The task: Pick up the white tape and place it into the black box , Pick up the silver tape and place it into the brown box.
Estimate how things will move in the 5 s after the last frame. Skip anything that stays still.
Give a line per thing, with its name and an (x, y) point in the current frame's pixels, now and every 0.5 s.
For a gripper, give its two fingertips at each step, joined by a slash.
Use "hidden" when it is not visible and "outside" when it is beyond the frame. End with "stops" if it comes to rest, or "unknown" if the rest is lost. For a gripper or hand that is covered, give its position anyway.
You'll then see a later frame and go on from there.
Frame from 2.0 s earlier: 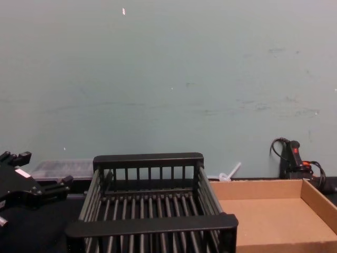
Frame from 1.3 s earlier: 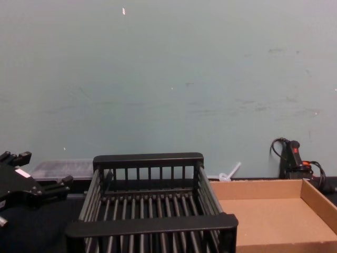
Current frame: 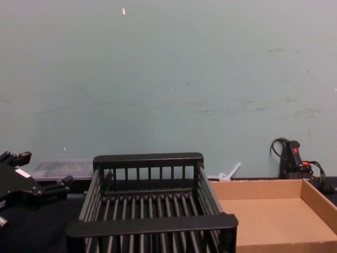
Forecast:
silver tape roll: hidden (316, 228) (295, 189) (273, 186) (264, 199) (267, 216) (269, 218) stops
right gripper: outside (322, 212)/(330, 208) (301, 177)/(308, 173) (279, 174)/(285, 171) (270, 188)/(277, 185) (266, 188)/(280, 184) (259, 190)/(291, 180) (255, 190)/(297, 178) (270, 190)/(308, 176) (286, 190)/(319, 173) (285, 238)/(313, 212)

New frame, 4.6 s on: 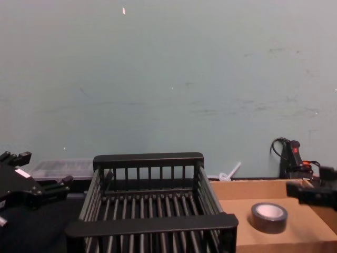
right gripper: (289, 190)/(322, 173) (284, 250)/(311, 221) (262, 252)/(284, 243) outside outside outside outside outside outside outside outside

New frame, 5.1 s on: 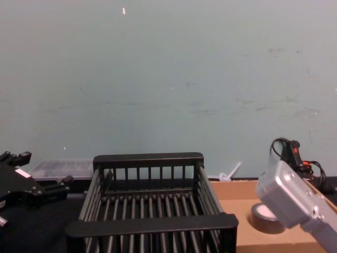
white tape roll: hidden hidden hidden (196, 183) (190, 167) (175, 171) (168, 186) (169, 194) (169, 218) stops
right gripper: outside outside outside (206, 163)/(211, 158) (202, 150)/(207, 145) (187, 157)/(193, 152) (180, 170)/(186, 166) (179, 174)/(187, 169) (173, 177)/(191, 166) (167, 181)/(198, 164) (174, 179)/(207, 158)

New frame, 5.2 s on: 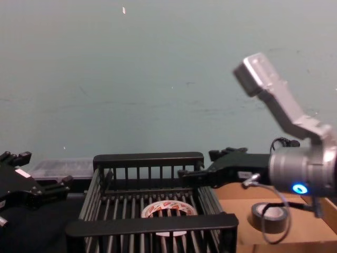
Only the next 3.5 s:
right gripper: (180, 177)/(212, 155) (221, 165)/(252, 145) (285, 166)/(319, 145) (296, 173)/(325, 154) (306, 180)/(332, 162) (312, 185)/(336, 168) stops

